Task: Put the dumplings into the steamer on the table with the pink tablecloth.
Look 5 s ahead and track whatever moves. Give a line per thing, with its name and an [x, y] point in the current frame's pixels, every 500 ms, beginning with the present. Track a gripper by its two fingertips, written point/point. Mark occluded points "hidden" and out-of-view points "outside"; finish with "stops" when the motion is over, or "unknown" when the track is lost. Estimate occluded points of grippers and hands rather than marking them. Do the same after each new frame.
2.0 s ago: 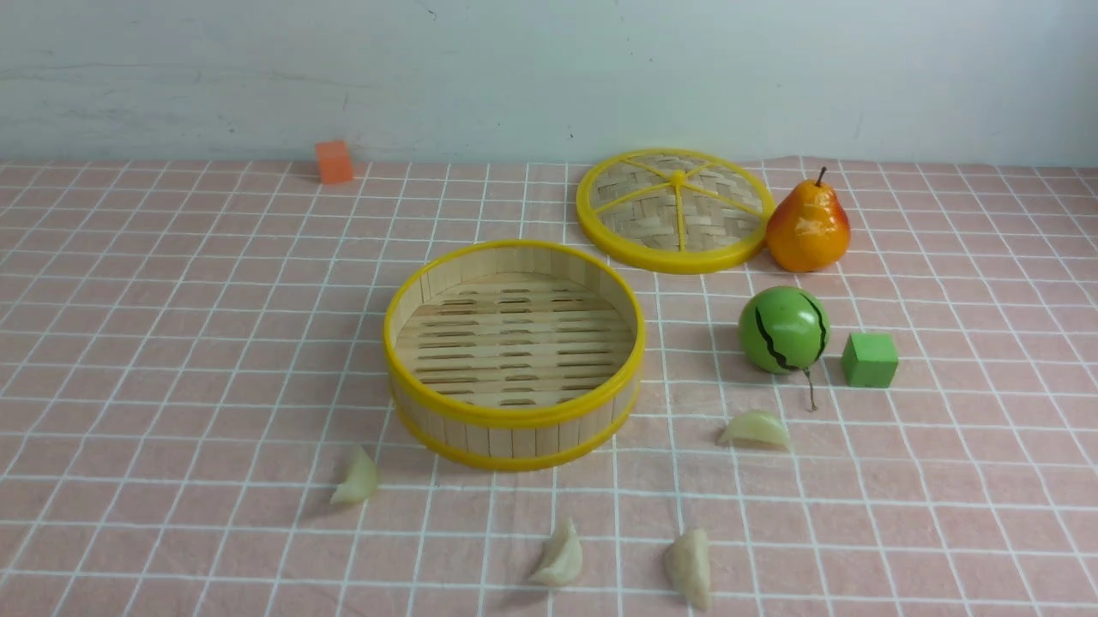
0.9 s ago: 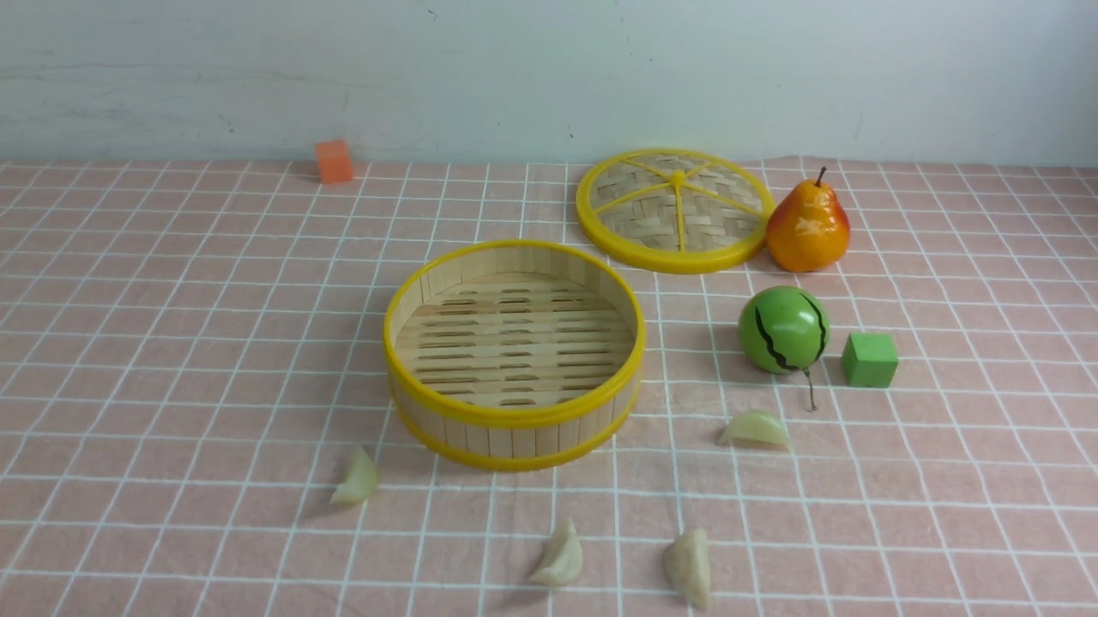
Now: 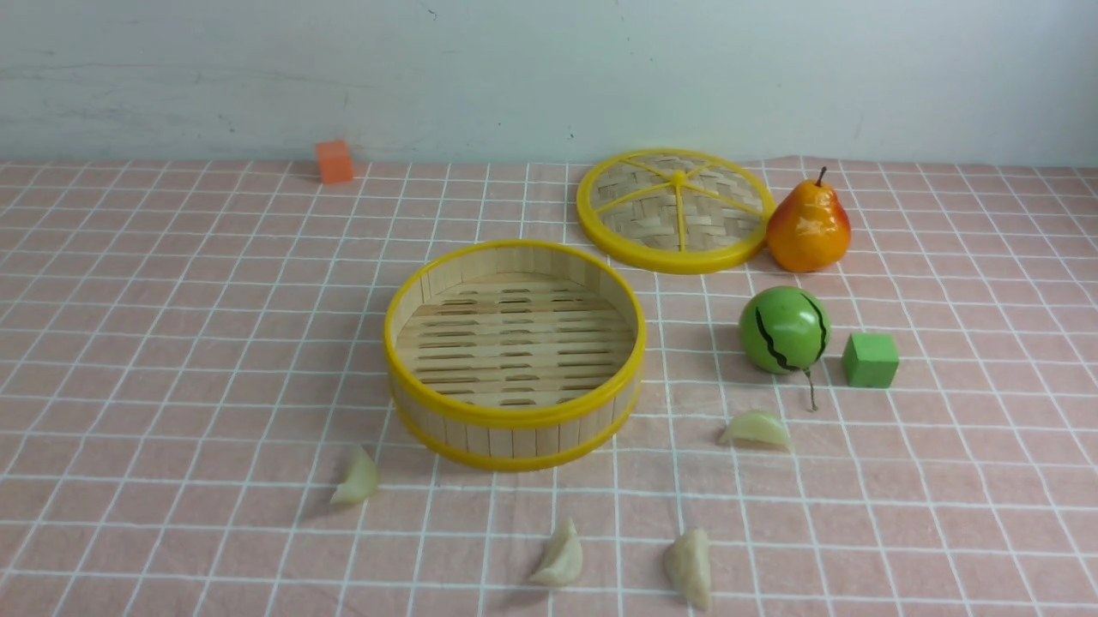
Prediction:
pale dumpling: [355, 478] [355, 478] [355, 478] [355, 478] [355, 478] [355, 478] [355, 478] [360, 455] [373, 384] [523, 303] [557, 323]
robot's left gripper: outside outside [53, 604]/[41, 574] [56, 594]/[34, 562] [73, 419]/[77, 418] [292, 469]/[302, 470] [328, 427]/[409, 432] [355, 457]/[414, 459] [379, 418]/[414, 419] [578, 247]/[613, 242] [578, 313]/[611, 310]
robot's right gripper: outside outside outside outside outside [923, 568]/[925, 568] outside outside outside outside outside

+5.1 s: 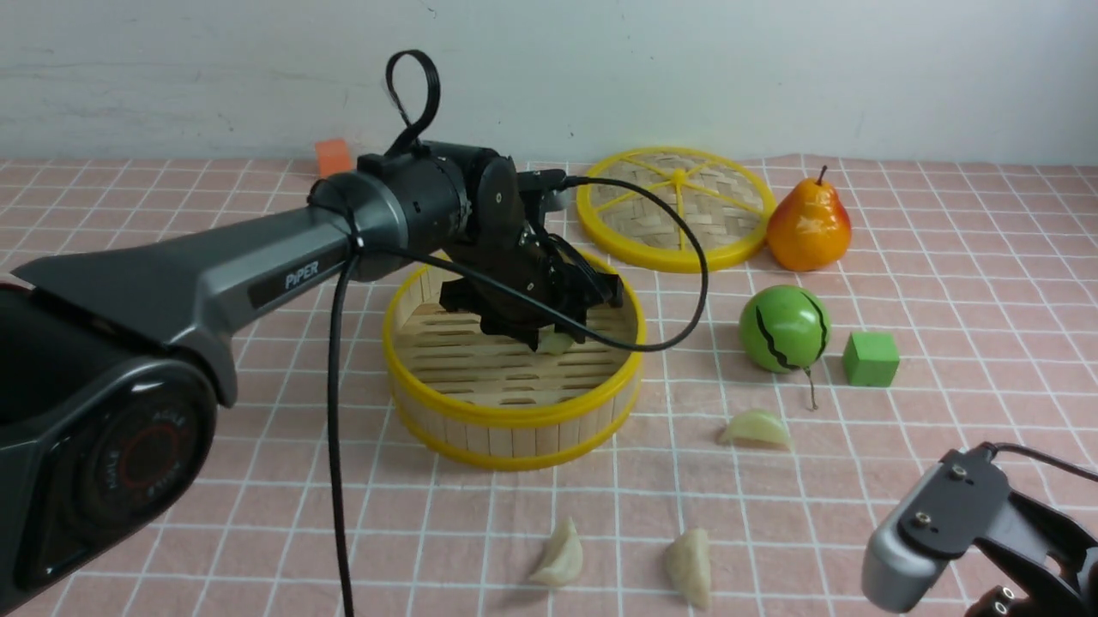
pale dumpling: [559, 555] [559, 555] [559, 555] [553, 556] [540, 485] [515, 363] [468, 327] [479, 338] stops
pale dumpling: [690, 567] [690, 567] [690, 567] [690, 567] [690, 567] [690, 567] [690, 567] [690, 567] [690, 567] [690, 567] [669, 541]
robot's left gripper: [573, 312]/[614, 309] [543, 221]/[619, 220] [513, 457]/[595, 486] [563, 522]/[637, 549] [570, 531]/[604, 544] [510, 276]/[544, 281] [499, 305]/[529, 308] [491, 296]/[531, 300] outside [145, 64]/[145, 64] outside
robot's right gripper: outside outside outside outside outside outside outside outside/[917, 613] [740, 527]/[753, 512] [655, 562]/[721, 521] [664, 570]/[695, 554]

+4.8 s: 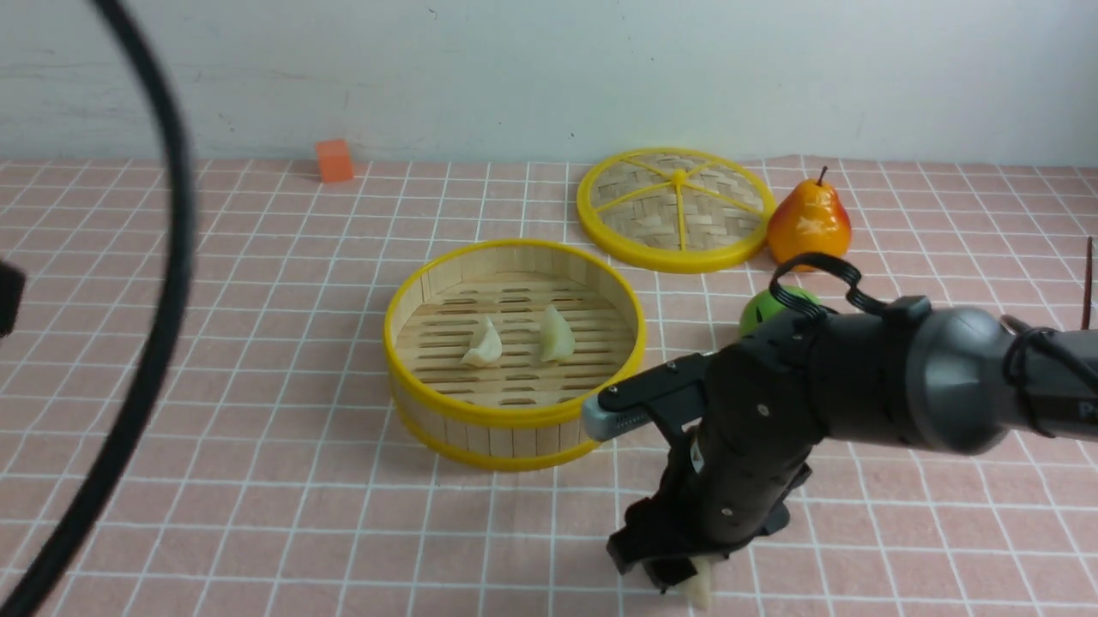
pale dumpling: [690, 567] [638, 502] [587, 437] [535, 372] [528, 374] stops
pale dumpling: hidden hidden hidden [755, 428] [755, 428] [755, 428] [755, 428] [758, 435] [689, 385] [620, 334] [593, 326]
robot's left gripper: [22, 238]/[22, 238] outside outside outside outside outside outside outside outside outside outside
robot's right gripper: [646, 579]/[706, 548] [656, 492]/[685, 474] [538, 331]/[567, 316] [504, 375]/[531, 360] [526, 347]/[582, 313] [737, 420]/[792, 379] [747, 422]/[786, 378] [744, 447]/[762, 416] [673, 349]/[694, 330] [585, 304]/[611, 290] [580, 322]/[627, 299]

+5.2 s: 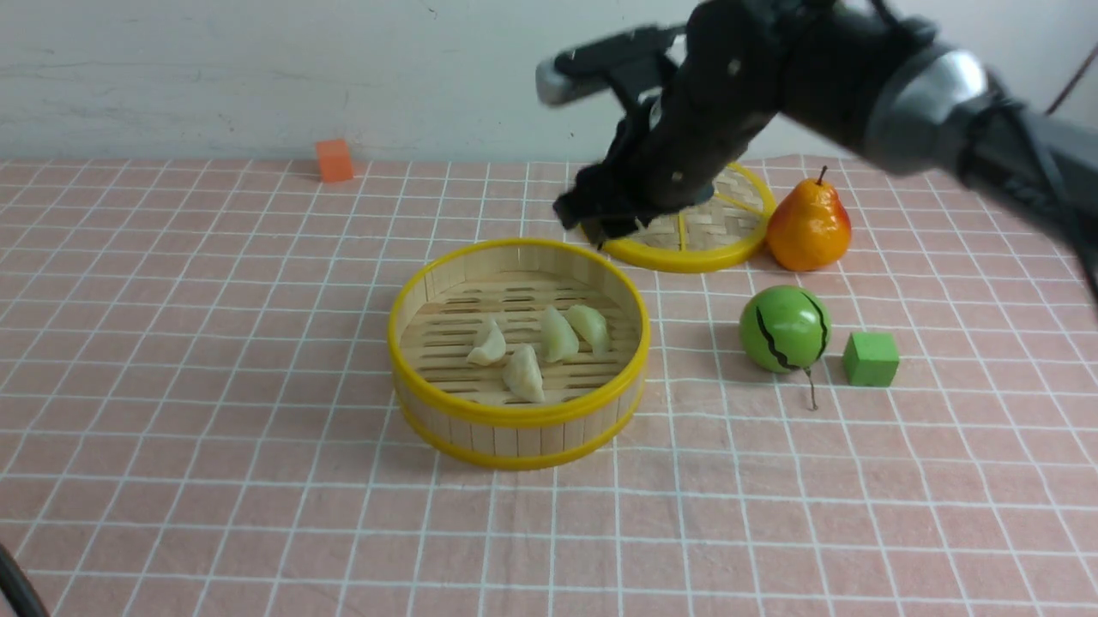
robot's right gripper: [590, 238]/[637, 218] [760, 72]/[760, 72] outside outside outside outside outside stops

